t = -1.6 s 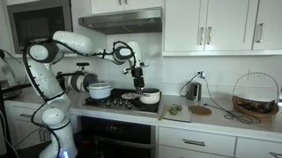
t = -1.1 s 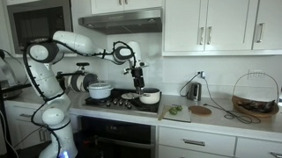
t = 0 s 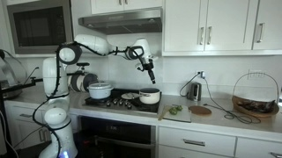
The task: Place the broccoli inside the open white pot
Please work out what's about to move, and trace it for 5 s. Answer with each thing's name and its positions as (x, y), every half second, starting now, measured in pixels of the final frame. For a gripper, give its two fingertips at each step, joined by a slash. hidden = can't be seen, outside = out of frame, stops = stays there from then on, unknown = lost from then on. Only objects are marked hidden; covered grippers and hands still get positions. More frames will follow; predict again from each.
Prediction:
gripper: (154, 84)/(152, 80) (165, 85)/(163, 81) (170, 89)/(168, 85) (170, 92)/(169, 88) (173, 93)/(172, 90) (175, 98)/(174, 95) (175, 101)/(174, 98) (174, 104)/(173, 101) (178, 104)/(177, 100) (179, 105)/(177, 101) (179, 106)/(178, 103)

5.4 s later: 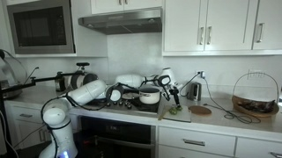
green broccoli floret: (178, 108) (178, 108) (179, 108) (180, 107) (180, 105) (181, 101) (181, 95) (181, 88) (177, 84) (172, 80) (168, 77)
gripper: (179, 107)/(178, 104) (179, 108)/(178, 105) (179, 107)/(178, 106) (179, 105)/(179, 105) (180, 103)/(180, 103) (180, 100)/(180, 99) (180, 93)/(180, 93) (179, 86)/(179, 86) (179, 80)/(179, 80) (173, 77)/(173, 77) (168, 75)/(168, 75)

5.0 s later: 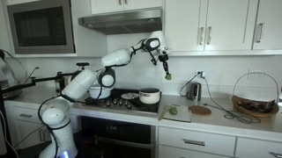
green broccoli floret: (168, 77) (161, 76) (155, 76) (149, 77) (145, 80) (143, 84) (143, 89) (147, 92) hidden hidden hidden
gripper: (168, 75)/(168, 75) (161, 73)/(161, 73) (155, 74)/(155, 74) (149, 75)/(149, 74) (146, 78)/(146, 78) (143, 82)/(143, 82) (144, 87)/(144, 86) (147, 90)/(147, 90) (149, 92)/(149, 91) (150, 91)/(150, 89) (151, 86)/(151, 84)

